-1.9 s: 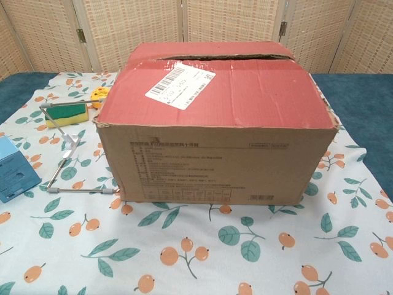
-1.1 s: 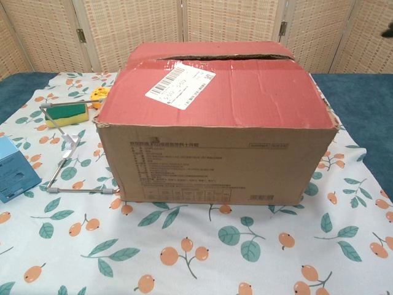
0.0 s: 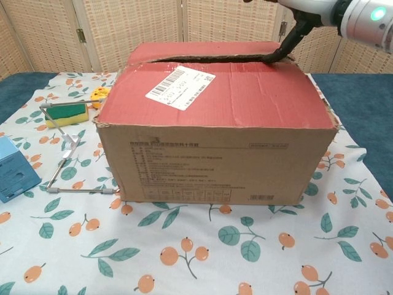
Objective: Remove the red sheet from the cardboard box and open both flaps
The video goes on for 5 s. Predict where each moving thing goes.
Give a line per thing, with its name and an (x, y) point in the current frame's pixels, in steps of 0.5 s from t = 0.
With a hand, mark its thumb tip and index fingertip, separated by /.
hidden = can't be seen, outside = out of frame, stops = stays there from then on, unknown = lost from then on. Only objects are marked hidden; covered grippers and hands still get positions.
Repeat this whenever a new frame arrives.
cardboard box with red flaps: (215, 123) (215, 123) (215, 115) (215, 111) (215, 115) (215, 122) (215, 123) (215, 123) (215, 123) (213, 124) (209, 123)
right robot hand: (260, 60)/(245, 1) (255, 58)/(239, 5) outside outside outside outside (350, 0)/(304, 19) (340, 0)/(293, 18) (334, 2)/(281, 24) (334, 4)/(280, 23) (338, 0)/(286, 6)

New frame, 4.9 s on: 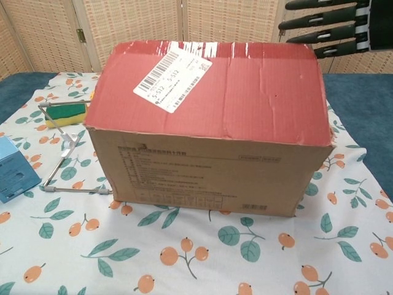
cardboard box with red flaps: (210, 125) (204, 115) (201, 107) (199, 150) (196, 157) (193, 163) (193, 163) (193, 163) (193, 163) (197, 163) (206, 162)
right robot hand: (338, 0)/(286, 6) outside outside (304, 0)/(249, 19) outside outside (309, 26)/(293, 33) (233, 61)/(231, 74) (197, 75)/(201, 88) (203, 73)/(208, 85) (258, 30)/(256, 50)

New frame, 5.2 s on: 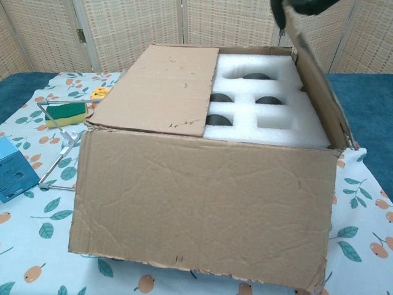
left robot hand: outside outside outside outside (40, 35)/(91, 15) (139, 18)/(179, 46) (201, 37)/(222, 67) (222, 59)/(234, 87) (214, 69)/(218, 97) (210, 77)/(210, 103) (206, 44)/(205, 73)

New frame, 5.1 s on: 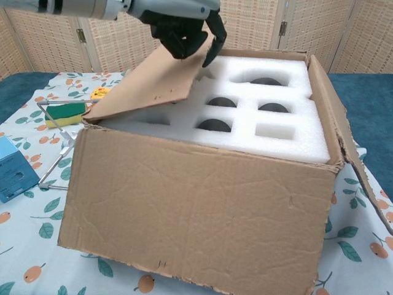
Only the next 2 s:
cardboard box with red flaps: (211, 168) (208, 164) (204, 160) (202, 160) (204, 167)
left robot hand: (205, 35)/(204, 66) (177, 1)/(181, 31) outside outside outside

